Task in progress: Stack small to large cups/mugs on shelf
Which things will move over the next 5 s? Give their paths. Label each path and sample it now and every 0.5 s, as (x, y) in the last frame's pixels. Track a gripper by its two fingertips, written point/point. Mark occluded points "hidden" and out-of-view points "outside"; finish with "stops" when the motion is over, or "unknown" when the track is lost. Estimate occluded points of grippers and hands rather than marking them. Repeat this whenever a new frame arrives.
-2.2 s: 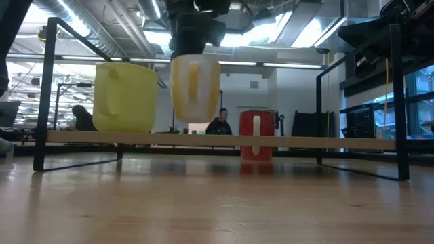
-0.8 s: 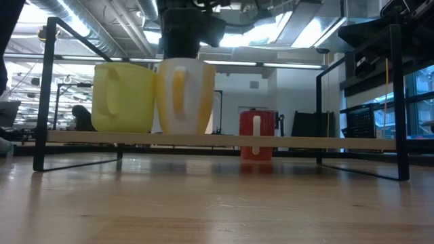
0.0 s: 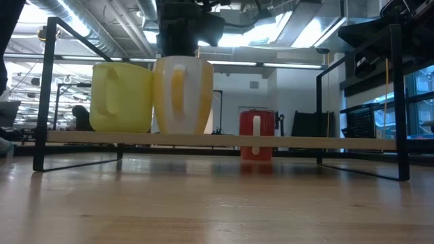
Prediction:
robot's left gripper: (186, 89)/(186, 88) (185, 86)/(185, 85) (185, 72)/(186, 70) (213, 46)/(215, 44) (232, 51)/(234, 49) (234, 87)/(236, 86) (236, 17)/(238, 14) (193, 8)/(195, 6) (172, 15)/(173, 12) (138, 2)/outside outside
robot's right gripper: (339, 25)/(338, 27) (339, 25)/(338, 27) (339, 25)/(338, 27) (339, 25)/(338, 27) (339, 25)/(338, 27) (339, 25)/(338, 27) (339, 21)/(338, 22) outside (290, 25)/(290, 26) outside outside

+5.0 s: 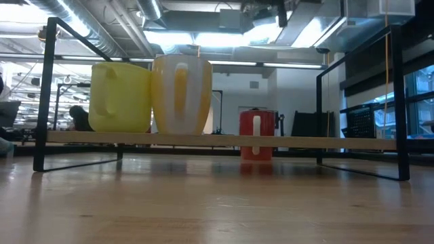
red mug with white handle: (257, 135) (257, 135) (257, 135) (257, 135) (257, 135) (257, 135) (257, 135) (256, 135) (260, 134) (258, 118) (251, 91)
robot's right gripper: outside (254, 65)/(255, 65) (262, 96)/(263, 97) (255, 98)/(260, 101) (257, 111)/(262, 113) (257, 111)/(261, 113) (258, 120)/(262, 121) (260, 121)/(261, 122) (262, 121)/(263, 121) (259, 103)/(260, 103) (262, 75)/(263, 75)

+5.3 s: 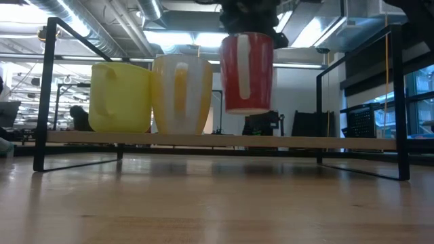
red mug with white handle: (247, 73) (243, 71) (250, 79) (247, 78) (245, 80) (246, 88) (246, 88) (245, 89) stops
robot's right gripper: (255, 62)/(256, 63) (261, 64)/(262, 64) (258, 64)/(259, 65) (261, 63)/(263, 64) (254, 61)/(256, 64) (260, 76)/(262, 80) (252, 71)/(255, 74) (252, 73)/(255, 76) (249, 73)/(256, 80) (248, 63)/(255, 71) (249, 24)/(258, 32)

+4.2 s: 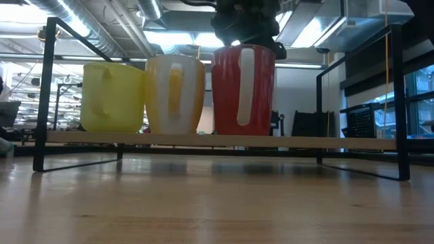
translucent purple cup: hidden hidden hidden hidden hidden hidden hidden hidden hidden (397, 134) (355, 142)
robot's left gripper: outside outside outside outside outside outside outside outside outside outside (94, 5)/outside
robot's right gripper: (249, 73)/(256, 80) (242, 42)/(249, 51) (262, 13)/(271, 21) outside outside outside outside outside outside outside (411, 22)/(430, 31)

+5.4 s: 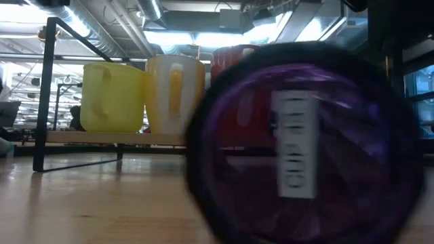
translucent purple cup: (304, 146) (164, 140) (68, 134) (57, 132) (102, 133) (191, 127) (260, 123) (264, 125) (208, 129) (146, 139) (122, 148)
robot's left gripper: outside outside outside outside (67, 123)/(73, 116) (43, 118)/(47, 107) outside outside outside outside outside
robot's right gripper: (379, 34)/(392, 44) (401, 32)/(412, 42) outside outside outside outside (416, 49)/(426, 63) (428, 76)/(428, 77) (371, 90)/(372, 90) (343, 125)/(343, 126) (305, 120)/(305, 120)

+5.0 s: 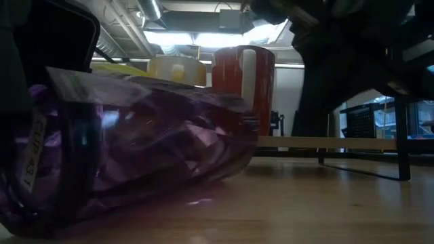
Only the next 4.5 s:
translucent purple cup: (122, 148) (119, 147) (121, 148) (136, 142) (136, 139) (136, 139) (136, 139) (136, 139) (120, 129) (95, 127)
robot's right gripper: (305, 120)/(305, 120) (254, 109)/(255, 109) (235, 122)/(236, 122) (243, 114)/(244, 115) (230, 60)/(231, 61) (276, 84)/(277, 84) (265, 94)/(265, 95) (245, 100)/(245, 100) (223, 73)/(224, 74) (207, 23)/(208, 24)

